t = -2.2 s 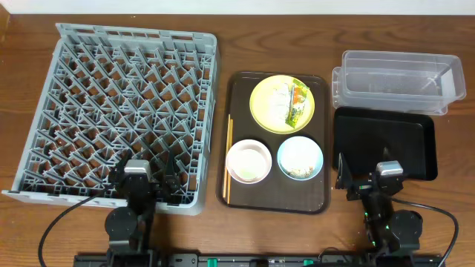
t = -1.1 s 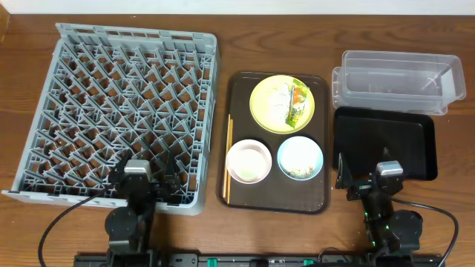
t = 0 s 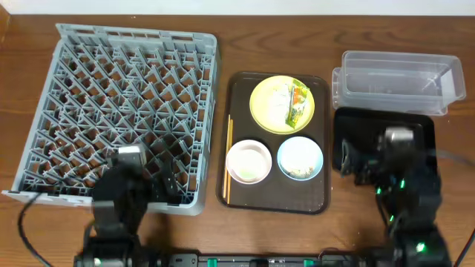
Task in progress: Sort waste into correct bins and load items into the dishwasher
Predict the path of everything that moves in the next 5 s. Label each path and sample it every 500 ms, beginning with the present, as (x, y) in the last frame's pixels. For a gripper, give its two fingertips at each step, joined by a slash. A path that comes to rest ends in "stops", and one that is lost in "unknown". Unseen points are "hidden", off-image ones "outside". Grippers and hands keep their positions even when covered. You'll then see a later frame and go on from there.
yellow-green snack wrapper: (298, 103) (298, 103) (298, 103) hidden hidden hidden (373, 87) stops
right gripper: (344, 141)/(387, 136) (322, 100)/(347, 94) (300, 104)/(306, 92) (325, 99)/(327, 88) (368, 85)/(371, 79) (336, 94)/(339, 86) (299, 105)/(300, 95) (284, 105)/(285, 97) (327, 93)/(329, 87) (363, 96)/(369, 87) (318, 133)/(333, 117)

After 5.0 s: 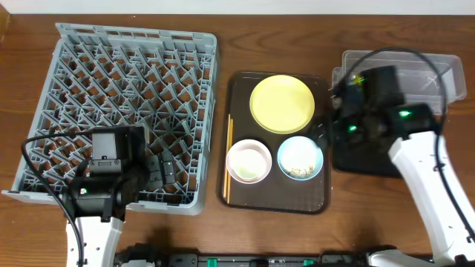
light blue bowl: (300, 158) (300, 158) (300, 157) (301, 154) (308, 144) (314, 133) (340, 132) (355, 132) (385, 130) (388, 128) (352, 108)
rice food scraps: (300, 161) hidden hidden hidden hidden hidden (353, 142) (364, 145) (379, 145) (387, 145) (389, 145)
right gripper: (315, 136)/(330, 119) (281, 165)/(290, 158) (281, 164)/(288, 159) (283, 161)/(287, 157) (290, 148)/(294, 144) (297, 135)/(301, 132) (330, 125)/(334, 123) (355, 122)/(358, 119) (392, 122)/(395, 119) (398, 119)/(401, 116) (360, 102)/(363, 100)

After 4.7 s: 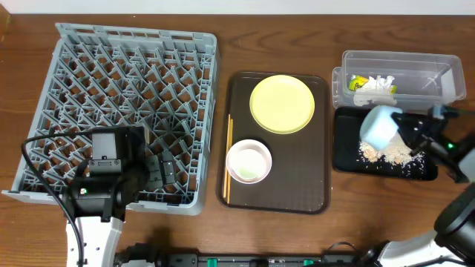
light blue bowl: (380, 127) (334, 96) (303, 95) (288, 99) (287, 102) stops
white cup: (249, 163) (249, 163) (249, 163) (249, 163) (249, 163) (251, 163) (251, 159) (269, 124) (259, 117) (254, 120) (254, 123)
left gripper: (119, 159)/(168, 158) (119, 159)/(168, 158) (119, 159)/(168, 158) (119, 159)/(168, 158) (119, 159)/(168, 158) (119, 159)/(168, 158) (119, 159)/(168, 158) (186, 127)/(204, 133) (233, 121)/(238, 121) (254, 128)/(257, 126) (259, 130)/(263, 128)
right gripper: (391, 117)/(394, 114) (339, 93)/(342, 91) (292, 99)/(296, 96) (270, 106)/(274, 103) (264, 114)/(273, 107) (259, 139)/(269, 133) (256, 152)/(261, 148) (278, 119)/(282, 115) (269, 110)/(273, 107) (265, 113)/(269, 109) (265, 117)/(269, 113)

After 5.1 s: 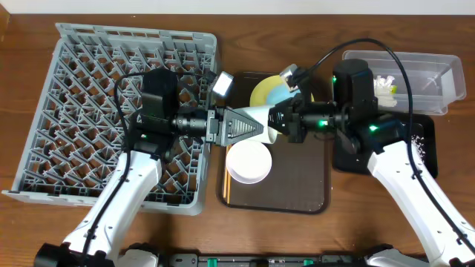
white cup: (254, 124) (253, 124) (254, 120) (232, 119) (185, 125) hidden (140, 160) (135, 164) (134, 168) stops
left gripper: (260, 130)/(263, 128) (259, 131)/(263, 130) (260, 127)/(264, 125) (235, 121)/(241, 124) (173, 123)/(184, 137) (130, 151)/(151, 162) (129, 154)/(153, 159) (123, 159)/(150, 162) (120, 162)/(150, 163) (117, 162)/(157, 161) (121, 158)/(163, 157)
right gripper: (265, 118)/(269, 114) (264, 119)/(268, 114) (271, 118)/(274, 111) (287, 120)/(289, 114) (310, 125)/(313, 123) (316, 126)/(319, 123) (316, 128)/(319, 125) (316, 128)/(319, 125) (316, 128)/(319, 125) (318, 129)/(321, 125) (326, 135)/(330, 125)

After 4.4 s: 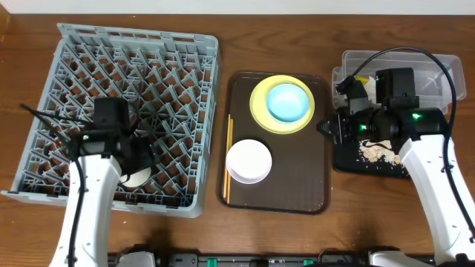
pale pink bowl: (249, 161) (249, 161) (249, 161) (249, 161) (249, 161) (249, 161) (247, 156) (245, 151) (206, 117) (180, 107) (169, 102)
left gripper: (116, 162)/(155, 162) (120, 158)/(162, 158) (124, 154)/(169, 154) (146, 153)/(188, 156) (194, 156)/(225, 164) (243, 158)/(263, 173) (255, 158)/(268, 169) (258, 157)/(265, 162) (219, 116)/(224, 119) (183, 98)/(187, 100) (168, 91)/(172, 93)
right gripper: (316, 128)/(319, 125) (325, 134)/(328, 125) (333, 140)/(337, 125) (342, 142)/(352, 127) (352, 140)/(376, 134) (362, 138)/(400, 141) (364, 138)/(405, 142) stops

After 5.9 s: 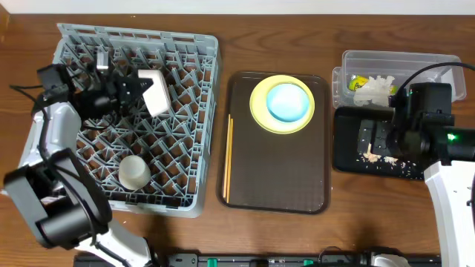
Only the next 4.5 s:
light blue bowl: (287, 102) (287, 102) (287, 102) (287, 102) (287, 102) (288, 103) (282, 103) (270, 104) hidden (200, 65)
pale pink bowl: (154, 93) (150, 96) (146, 99) stops
yellow plate: (282, 104) (282, 104) (282, 104) (282, 104) (282, 104) (282, 104) (282, 104) (279, 104) (272, 106) (269, 106)
left gripper: (149, 80)/(153, 82) (139, 90)/(144, 96) (130, 100)/(135, 109) (168, 95)/(177, 107) (223, 90)/(236, 104) (275, 99)/(291, 113) (284, 108)/(294, 120) (273, 109)/(278, 113) (252, 96)/(258, 100) (221, 71)/(226, 75)

